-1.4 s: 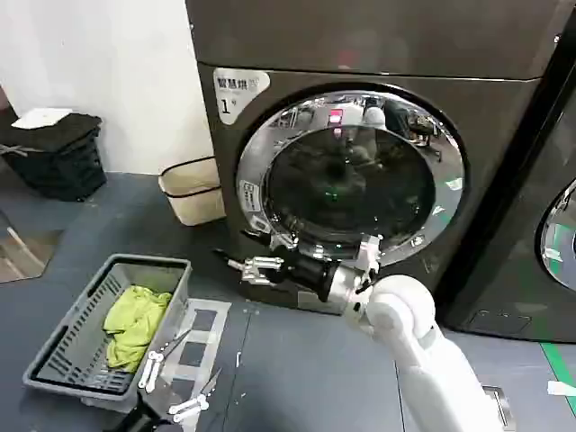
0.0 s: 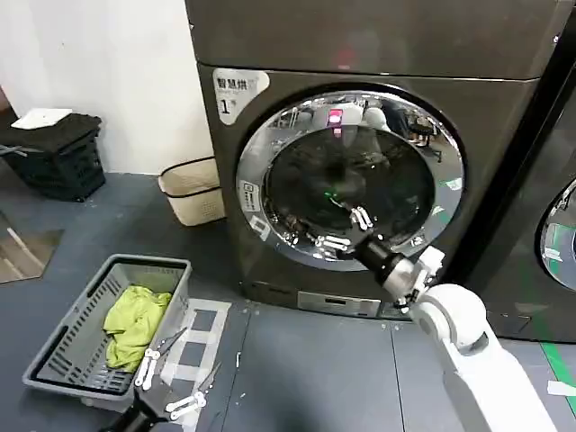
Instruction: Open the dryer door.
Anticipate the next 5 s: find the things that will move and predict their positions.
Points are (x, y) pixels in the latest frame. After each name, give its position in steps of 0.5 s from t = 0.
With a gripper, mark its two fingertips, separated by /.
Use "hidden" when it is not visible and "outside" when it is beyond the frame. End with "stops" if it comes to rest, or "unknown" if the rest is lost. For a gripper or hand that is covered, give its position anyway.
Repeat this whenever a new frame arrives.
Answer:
round chrome-rimmed dryer door: (351, 179) (351, 179) (351, 179) (351, 179) (351, 179) (351, 179) (353, 178) (351, 181) (348, 184) (351, 202) (353, 220)
left gripper: (187, 327)/(221, 362) (187, 326)/(221, 361) (187, 326)/(221, 361) (187, 326)/(221, 360) (186, 325)/(221, 358) (186, 324)/(221, 357) (186, 324)/(221, 356) (185, 323)/(221, 355) (184, 322)/(220, 355) (184, 305)/(220, 336) (184, 287)/(220, 318)
right gripper: (299, 232)/(332, 200) (289, 227)/(320, 197) (278, 222)/(309, 193) (268, 217)/(297, 190) (259, 211)/(286, 188) (251, 211)/(278, 190) (249, 212)/(271, 190) (243, 222)/(266, 198) (236, 231)/(261, 206) (259, 276)/(272, 239) (282, 321)/(283, 271)

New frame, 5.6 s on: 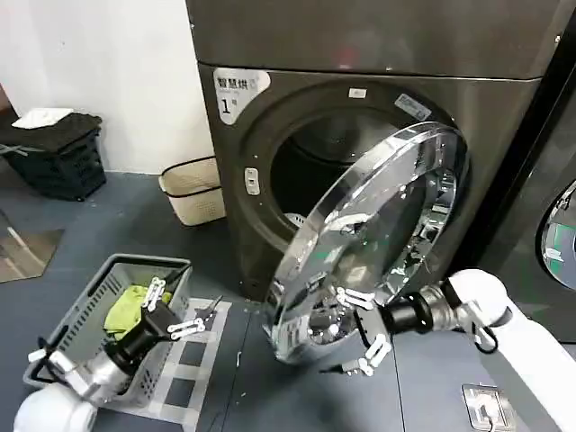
round chrome-rimmed dryer door: (367, 242) (382, 256) (391, 266) (394, 269) (403, 272) (449, 288) (513, 295) (553, 287) (557, 265) (558, 254) (555, 251)
left gripper: (192, 264)/(222, 295) (211, 241)/(236, 274) (265, 233)/(284, 270) (318, 241)/(332, 294) (360, 250)/(370, 307) (392, 253)/(406, 314) (443, 259)/(459, 306) (488, 255)/(503, 303) (474, 243)/(483, 285) (469, 251)/(484, 290) (479, 256)/(503, 305)
right gripper: (319, 371)/(311, 305) (352, 388)/(346, 322) (400, 374)/(392, 316) (451, 373)/(460, 319) outside outside outside outside outside outside outside

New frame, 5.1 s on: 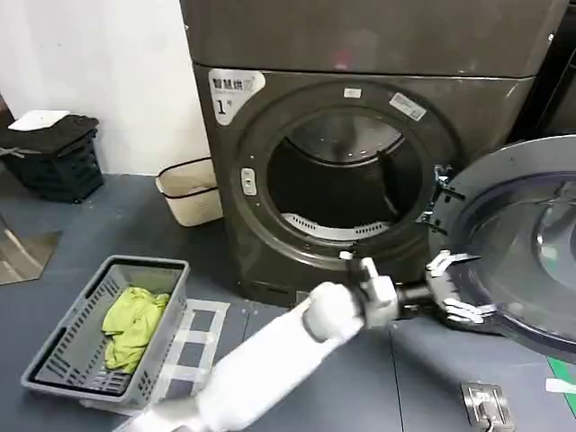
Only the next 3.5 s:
left gripper: (481, 257)/(508, 308) (397, 260)/(423, 305) (304, 261)/(333, 299) (199, 267)/(232, 287) (150, 289)/(175, 302) (135, 320)/(147, 331) (126, 328)/(134, 340) (126, 328)/(135, 339)

